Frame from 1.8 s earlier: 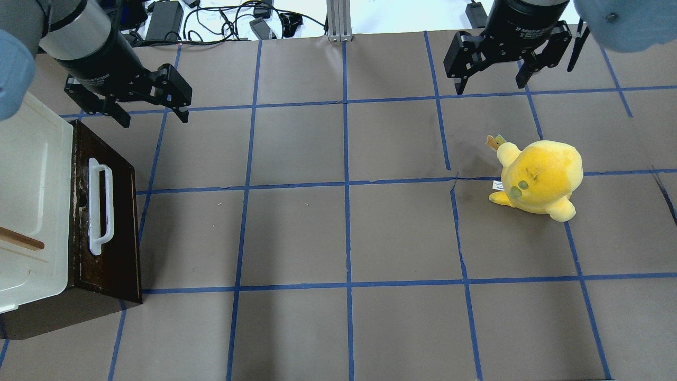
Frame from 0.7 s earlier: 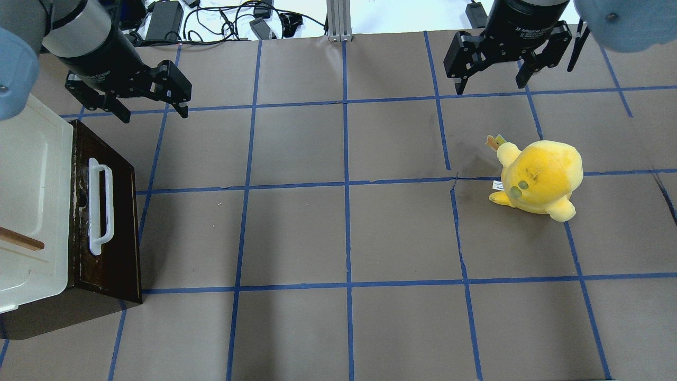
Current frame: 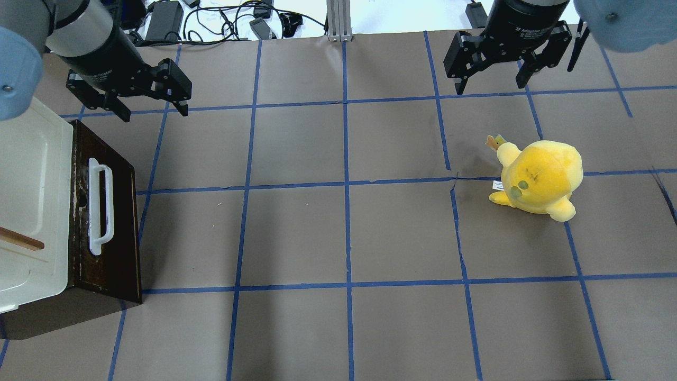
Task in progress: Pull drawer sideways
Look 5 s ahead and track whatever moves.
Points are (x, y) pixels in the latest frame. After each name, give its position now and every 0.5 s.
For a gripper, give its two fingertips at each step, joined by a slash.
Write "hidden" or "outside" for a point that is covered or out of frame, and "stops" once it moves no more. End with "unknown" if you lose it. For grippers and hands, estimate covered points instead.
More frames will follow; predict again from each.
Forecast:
robot's left gripper: (133, 118)/(185, 112) (139, 124)/(190, 118) (142, 130)/(193, 123) (141, 148)/(192, 138) (136, 160)/(187, 155) (128, 168)/(177, 169) (113, 173)/(159, 180) (104, 173)/(148, 182) (98, 181)/(133, 186) (96, 188)/(132, 192) (101, 191)/(133, 194)

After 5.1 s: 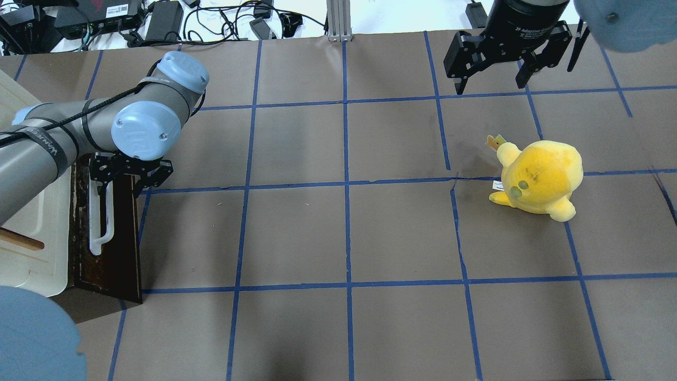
wooden drawer with white handle: (51, 215) (51, 215) (51, 215) (51, 215) (51, 215) (52, 215) (55, 215) (58, 215) (63, 214) (68, 213) (73, 212)
robot's left gripper: (102, 192)/(134, 195) (103, 196)/(132, 199) (102, 198)/(130, 201) (96, 200)/(122, 202) (98, 199)/(122, 201) (102, 200)/(121, 201) (107, 200)/(115, 200) (109, 199)/(117, 200) (116, 197)/(124, 198) (119, 195)/(128, 195) (126, 193)/(135, 193)

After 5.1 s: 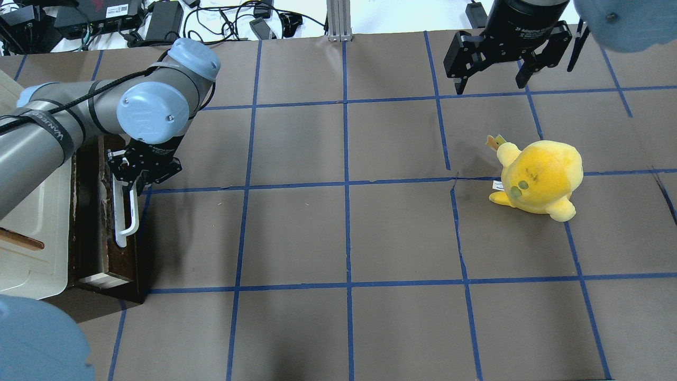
wooden drawer with white handle: (74, 212) (78, 212) (79, 212) (81, 211) (85, 210) (88, 210) (94, 209) (101, 208) (108, 206) (115, 205) (122, 203)
robot's left gripper: (127, 192)/(136, 193) (132, 190)/(142, 191) (135, 190)/(143, 190) (136, 190)/(143, 190) (141, 188)/(148, 188) (144, 186)/(151, 186) (148, 184)/(156, 184) (160, 180)/(167, 180) (165, 177)/(172, 178) (172, 174)/(179, 174) (180, 172)/(187, 172)

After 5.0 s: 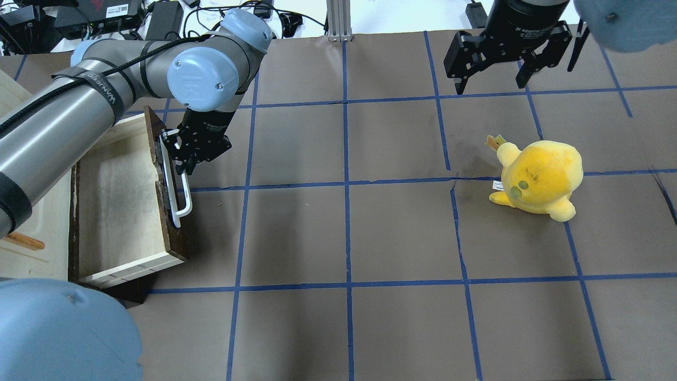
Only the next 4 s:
robot's left gripper: (180, 172)/(187, 172) (186, 170)/(193, 170) (186, 168)/(199, 168) (173, 159)/(209, 161) (182, 139)/(230, 137) (199, 104)/(250, 94) (172, 91)/(227, 79) (134, 100)/(189, 97) (132, 117)/(186, 116)

